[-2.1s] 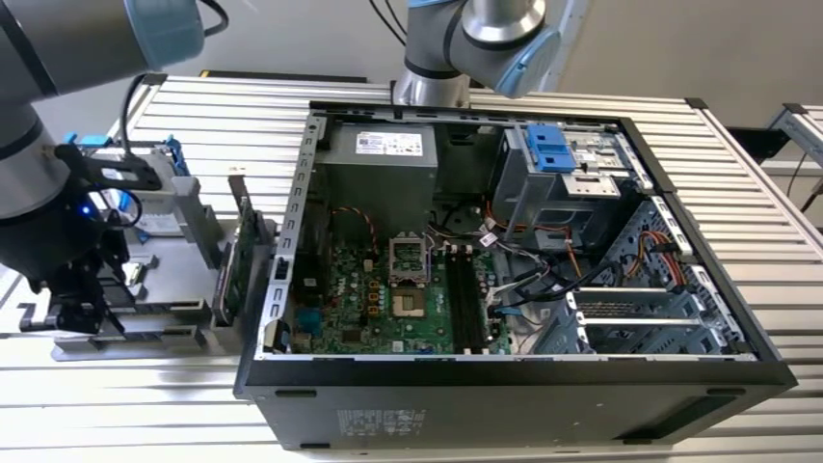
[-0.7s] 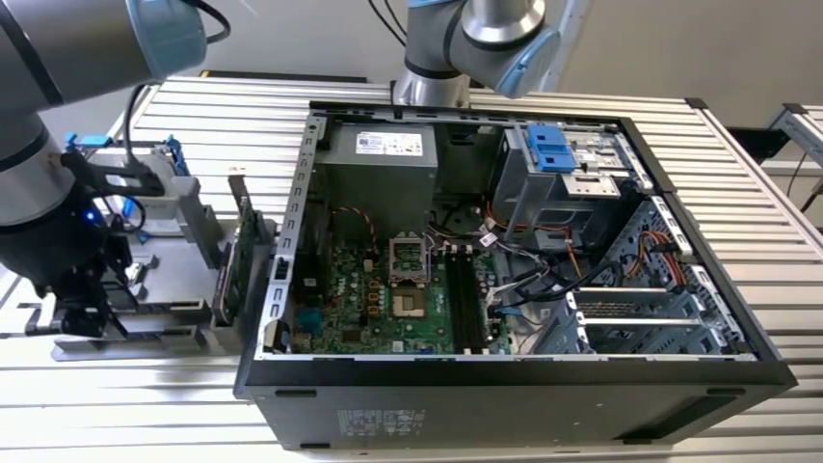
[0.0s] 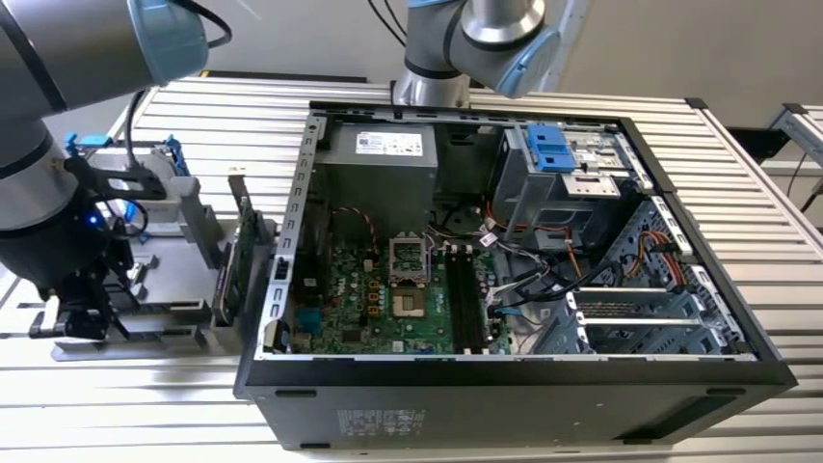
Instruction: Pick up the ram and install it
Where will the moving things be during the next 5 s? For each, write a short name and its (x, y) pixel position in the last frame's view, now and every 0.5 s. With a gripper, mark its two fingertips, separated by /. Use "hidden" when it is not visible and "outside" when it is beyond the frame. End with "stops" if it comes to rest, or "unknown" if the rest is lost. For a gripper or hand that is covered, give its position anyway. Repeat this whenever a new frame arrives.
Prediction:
gripper: (130, 284)/(103, 356) (131, 285)/(105, 357) (132, 287)/(106, 358) (133, 288)/(108, 360) (134, 290)/(109, 361) (135, 291)/(111, 362) (136, 293)/(112, 363) stops

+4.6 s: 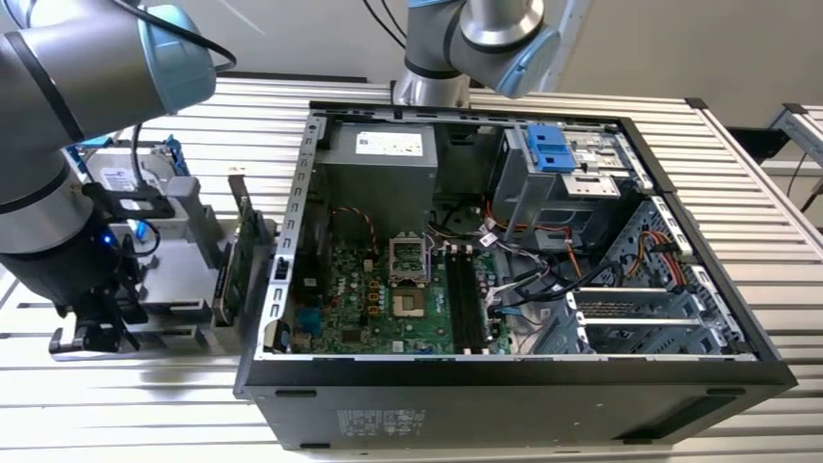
gripper: (138, 297)/(115, 368) (138, 297)/(115, 368) (132, 336)/(132, 336) stops

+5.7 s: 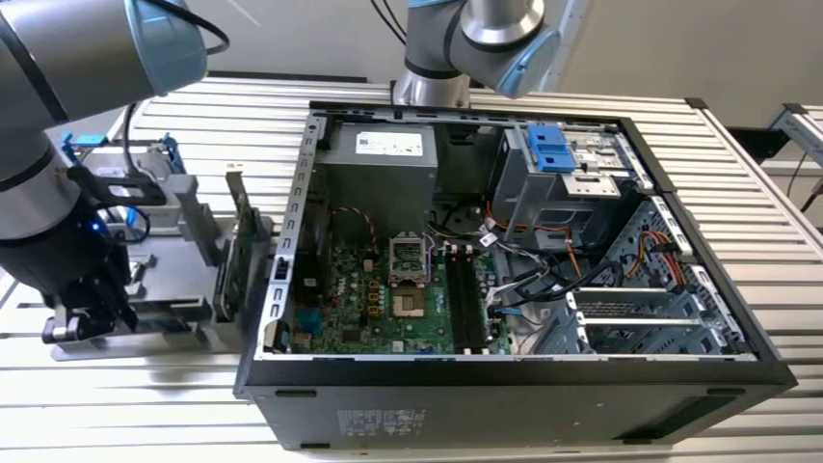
RAM stick: (121, 325) (120, 325) (119, 324) (117, 323) (115, 321) (113, 319) (111, 317) (109, 316) stops
gripper: (124, 328)/(124, 328) (123, 327)/(123, 327) (123, 327)/(123, 327) (122, 326)/(122, 326) (121, 325)/(121, 325) (119, 322)/(119, 322) (116, 320)/(116, 320) (114, 318)/(114, 318) stops

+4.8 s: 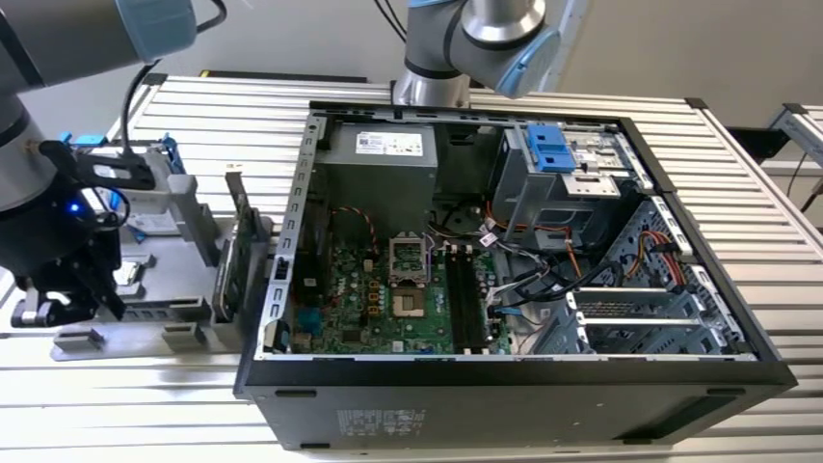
RAM stick: (105, 313) (104, 312) (103, 311) (101, 310) (100, 309) (98, 307) (95, 305) (93, 303) (91, 300) (88, 298) (85, 295)
gripper: (111, 315)/(111, 315) (110, 313)/(110, 313) (109, 313)/(109, 313) (108, 312)/(108, 312) (107, 310)/(107, 310) (104, 308)/(104, 308) (102, 305)/(102, 305) (99, 302)/(99, 302) (97, 299)/(97, 299) (94, 297)/(94, 297) (92, 294)/(92, 294)

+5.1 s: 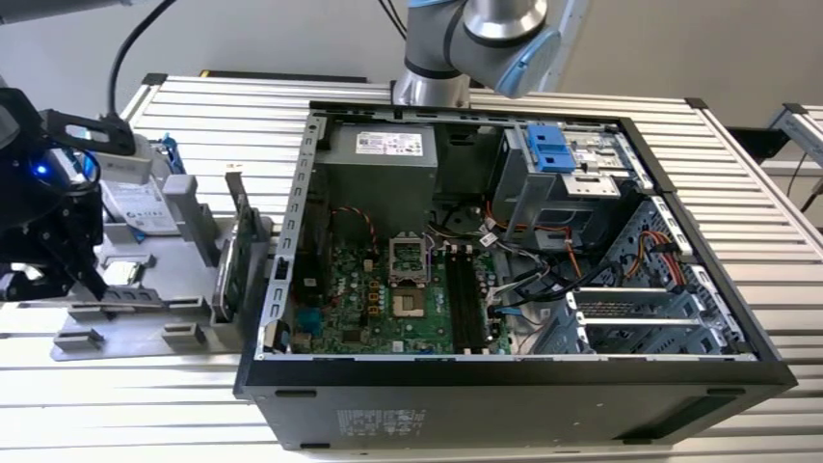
RAM stick: (85, 295) (82, 292) (79, 289) (77, 286) (74, 282) (71, 280) (68, 277) (65, 273) (62, 271) (59, 267) (56, 264)
gripper: (91, 293)/(91, 293) (88, 290)/(88, 290) (86, 287)/(86, 287) (83, 284)/(83, 284) (80, 281)/(80, 281) (76, 278)/(76, 278) (73, 274)/(73, 274) (70, 271)/(70, 271) (67, 268)/(67, 268) (64, 265)/(64, 265) (61, 262)/(61, 262)

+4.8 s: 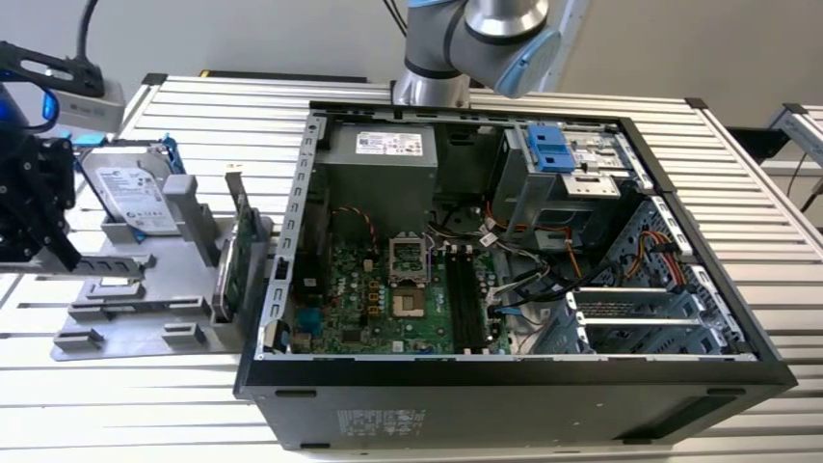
RAM stick: (57, 265) (54, 262) (51, 258) (48, 255) (45, 252) (42, 249) (38, 245) (34, 242) (30, 238) (25, 234) (21, 231)
gripper: (63, 263)/(63, 263) (59, 260)/(59, 260) (56, 256)/(56, 256) (53, 253)/(53, 253) (49, 249)/(49, 249) (46, 246)/(46, 246) (43, 242)/(43, 242) (39, 239)/(39, 239) (35, 235)/(35, 235) (32, 231)/(32, 231) (29, 228)/(29, 228)

